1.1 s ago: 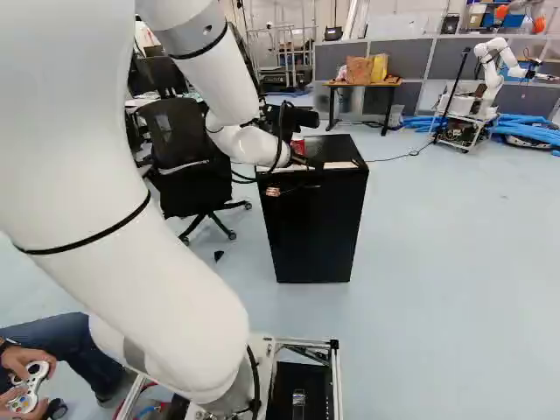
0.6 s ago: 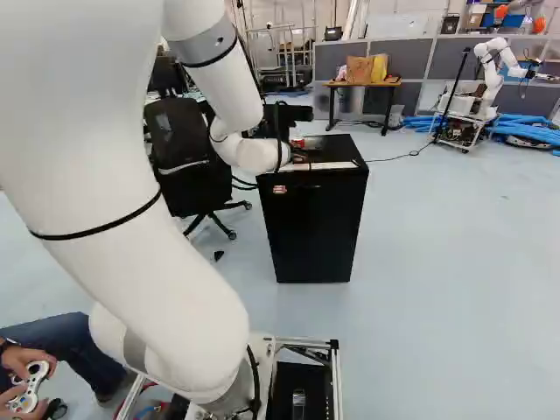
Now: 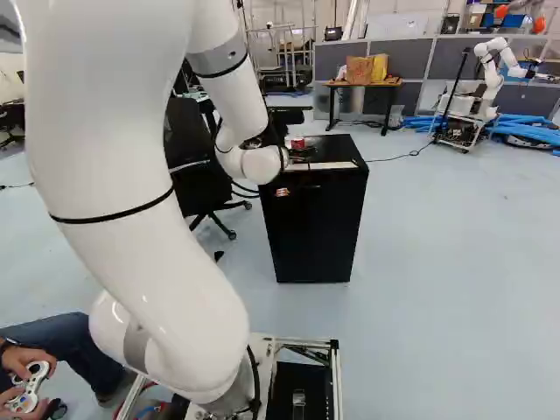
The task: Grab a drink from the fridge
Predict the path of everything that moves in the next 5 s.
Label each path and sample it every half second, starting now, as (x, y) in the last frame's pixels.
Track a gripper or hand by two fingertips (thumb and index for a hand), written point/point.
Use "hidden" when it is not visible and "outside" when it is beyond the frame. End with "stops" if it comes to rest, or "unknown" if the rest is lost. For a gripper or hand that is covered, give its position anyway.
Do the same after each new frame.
robot gripper: (291, 145)/(316, 150) (289, 147)/(314, 150) (289, 146)/(316, 149) (290, 145)/(316, 149) (290, 145)/(317, 148) (290, 145)/(315, 148) (291, 146)/(311, 148) (291, 144)/(308, 145) (291, 142)/(308, 144) (290, 142)/(307, 144) (281, 146)/(299, 149)
hand on the left: (24, 389)/(46, 400) (26, 391)/(46, 400) (24, 392)/(46, 400) (21, 395)/(47, 400) (19, 400)/(47, 399) (18, 402)/(46, 399) (21, 400)/(43, 400) (19, 401)/(42, 400) (25, 402)/(47, 400) (28, 398)/(46, 400) (22, 404)/(39, 407)

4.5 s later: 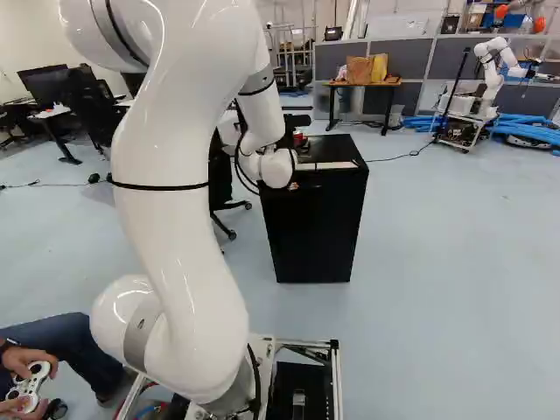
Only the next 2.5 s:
red drink container: (297, 140) (288, 144) (279, 149) (269, 158) (260, 171) (257, 178)
white game controller: (29, 388) (23, 392) (16, 397) (3, 408) hidden hidden
robot gripper: (290, 142)/(307, 144) (281, 146)/(299, 149) (272, 151)/(290, 154) (262, 161)/(281, 163) (253, 174)/(273, 176) (249, 179)/(270, 181)
hand on the left: (28, 398)/(46, 400) (22, 404)/(39, 407) (16, 410)/(31, 414) outside outside outside
hand on the right: (29, 377)/(52, 377) (24, 384)/(45, 383) (19, 390)/(38, 389) (6, 405)/(23, 403) outside outside

